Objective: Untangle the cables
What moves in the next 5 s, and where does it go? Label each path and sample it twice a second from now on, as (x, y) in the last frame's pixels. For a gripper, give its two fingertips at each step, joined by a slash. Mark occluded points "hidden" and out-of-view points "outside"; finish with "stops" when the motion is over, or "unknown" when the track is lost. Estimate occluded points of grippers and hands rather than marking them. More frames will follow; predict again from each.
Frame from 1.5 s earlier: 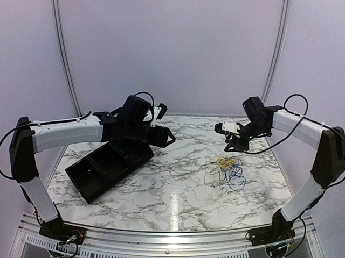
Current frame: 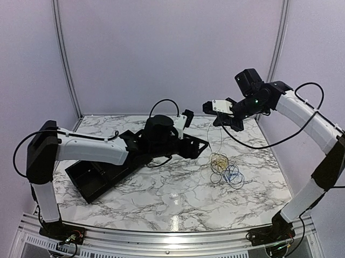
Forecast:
yellow cable with black tip: (217, 150) (218, 131) (238, 86) (256, 55) (234, 109) (223, 145) (220, 152) (220, 153) (220, 152) (220, 152) (202, 147)
yellow cable: (219, 162) (215, 163) (214, 170) (211, 182) (200, 181) (196, 181) stops
pale yellow cable: (218, 164) (216, 166) (214, 173) (212, 184) (205, 186) stops
black cable: (219, 170) (214, 166) (218, 169) (219, 179) (210, 177) (205, 181) stops
blue cable: (233, 176) (225, 176) (224, 179) (224, 183) (221, 184) stops
robot's left gripper: (193, 139)/(207, 144) (208, 139)/(217, 141) (214, 158)/(217, 158) (213, 173)/(214, 173) (198, 158)/(209, 160) (185, 138)/(200, 144) (202, 126)/(215, 135) (198, 139)/(211, 154) (205, 131)/(215, 142) (212, 131)/(212, 131) (186, 127)/(186, 127)
robot's right gripper: (214, 125)/(214, 125) (219, 103)/(219, 103) (251, 22)/(251, 22) outside (247, 78)/(247, 78) (230, 122)/(230, 122) (221, 131)/(221, 131) (221, 131)/(221, 131) (219, 129)/(219, 129) (219, 127)/(219, 127) (217, 168)/(222, 152)

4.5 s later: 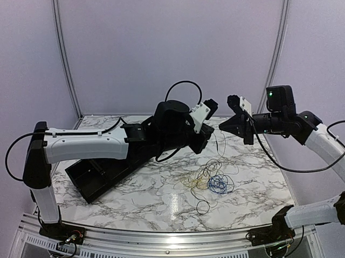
yellow cable with black tip: (220, 152) (202, 147) (197, 154) (186, 144) (167, 129) (107, 105) (106, 104) (119, 109) (122, 129) (126, 138) (128, 143)
robot's left gripper: (212, 131)/(212, 131) (186, 127)/(186, 127) (176, 135)/(176, 135) (173, 136)/(173, 136) (132, 80)/(133, 80) (82, 57)/(82, 57) (80, 68)/(80, 68) (103, 69)/(103, 69) (106, 90)/(106, 90) (116, 103)/(116, 103) (121, 117)/(121, 117)
robot's right gripper: (219, 127)/(219, 127) (217, 168)/(222, 152) (213, 177)/(216, 157) (209, 179)/(208, 165) (214, 174)/(214, 173) (217, 173)/(217, 172) (219, 161)/(221, 149) (225, 147)/(228, 129) (227, 153)/(231, 135) (227, 156)/(231, 138) (227, 160)/(231, 142)

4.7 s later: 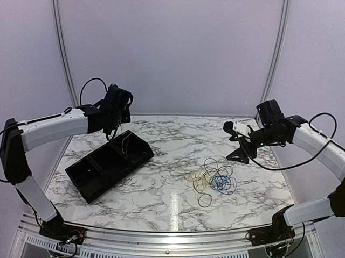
yellow cable with black tip: (128, 141) (129, 144) (130, 146) (131, 149) (132, 151) (133, 153) (132, 152) (130, 149) stops
robot's left gripper: (118, 112)/(118, 112) (122, 124)/(122, 124) (121, 128)/(121, 128) (120, 134)/(120, 134) (122, 141)/(122, 141) (126, 147)/(126, 147) (121, 145)/(131, 142) (107, 125)/(129, 119) (114, 106)/(135, 112) (132, 148)/(141, 157) (133, 159)/(144, 158)
robot's right gripper: (227, 158)/(231, 140) (227, 161)/(231, 144) (227, 163)/(230, 146) (227, 166)/(230, 150) (227, 166)/(230, 149) (227, 168)/(230, 151) (227, 168)/(230, 151) (223, 163)/(226, 147) (219, 155)/(222, 140) stops

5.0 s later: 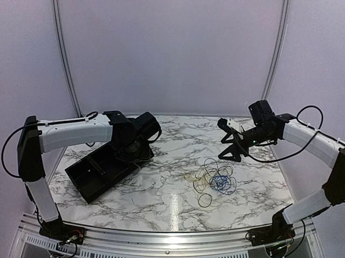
yellow cable: (198, 179) (198, 179) (198, 179) (198, 179) (198, 179) (198, 179) (198, 179) (198, 179) (198, 179) (199, 170) (203, 155)
robot's left gripper: (133, 159)/(145, 158) (135, 169)/(142, 166) (141, 160)/(141, 159) (136, 152)/(136, 151) (133, 152)/(139, 150) (130, 133)/(152, 128) (139, 98)/(164, 102) (133, 114)/(157, 117) (126, 113)/(151, 112) (134, 127)/(156, 130) (185, 142)/(196, 147)
robot's right gripper: (219, 157)/(222, 142) (219, 157)/(222, 142) (219, 157)/(222, 142) (219, 158)/(221, 144) (219, 158)/(222, 144) (218, 137)/(222, 122) (211, 139)/(214, 124) (199, 166)/(199, 153) (196, 170)/(195, 163) (197, 163)/(197, 163) (199, 134)/(199, 134)

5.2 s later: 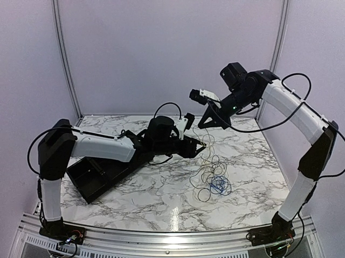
yellow cable: (205, 149) (207, 85) (217, 50) (211, 83) (196, 110) (165, 118) (138, 131) (134, 147) (135, 150) stops
robot's left gripper: (195, 143)/(205, 146) (203, 158)/(208, 159) (202, 161)/(207, 161) (199, 132)/(208, 135) (169, 122)/(183, 125) (111, 123)/(131, 123) (82, 124)/(101, 119) (81, 126)/(100, 121) (86, 130)/(105, 125) (87, 134)/(106, 129) (88, 135)/(107, 130)
robot's right gripper: (199, 127)/(199, 127) (211, 62)/(211, 62) (229, 9)/(229, 9) (221, 61)/(222, 61) (209, 87)/(209, 87) (173, 97)/(173, 97) (138, 105)/(138, 105) (137, 132)/(137, 132) (133, 134)/(133, 134) (134, 135)/(134, 135) (135, 143)/(135, 143)

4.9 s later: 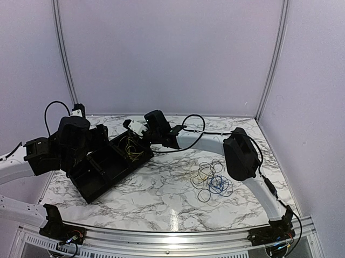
pale yellow cable: (203, 184) (203, 184) (203, 184) (203, 184) (203, 184) (203, 184) (203, 184) (202, 178) (201, 154) (202, 124) (206, 87)
black cable: (208, 178) (208, 178) (208, 178) (208, 178) (208, 178) (208, 178) (208, 178) (207, 177) (204, 175) (201, 173) (201, 173)
blue cable: (219, 185) (219, 185) (219, 185) (219, 185) (219, 185) (219, 185) (219, 185) (219, 185) (211, 182) (205, 180) (205, 180)
robot's left gripper: (87, 134)/(107, 129) (89, 135)/(110, 131) (101, 131)/(125, 131) (135, 136)/(158, 141) (153, 130)/(175, 133) (148, 147)/(168, 148) (141, 149)/(159, 149) (140, 150)/(157, 151) (156, 145)/(171, 146) (190, 130)/(202, 135) (194, 159)/(203, 160)
robot's right gripper: (134, 139)/(134, 139) (135, 145)/(137, 140) (144, 122)/(150, 109) (175, 122)/(182, 109) (208, 155)/(211, 143) (202, 179)/(201, 171) (196, 181)/(194, 173) (191, 170)/(191, 170) (192, 127)/(193, 127) (195, 105)/(195, 105) (208, 46)/(208, 46)

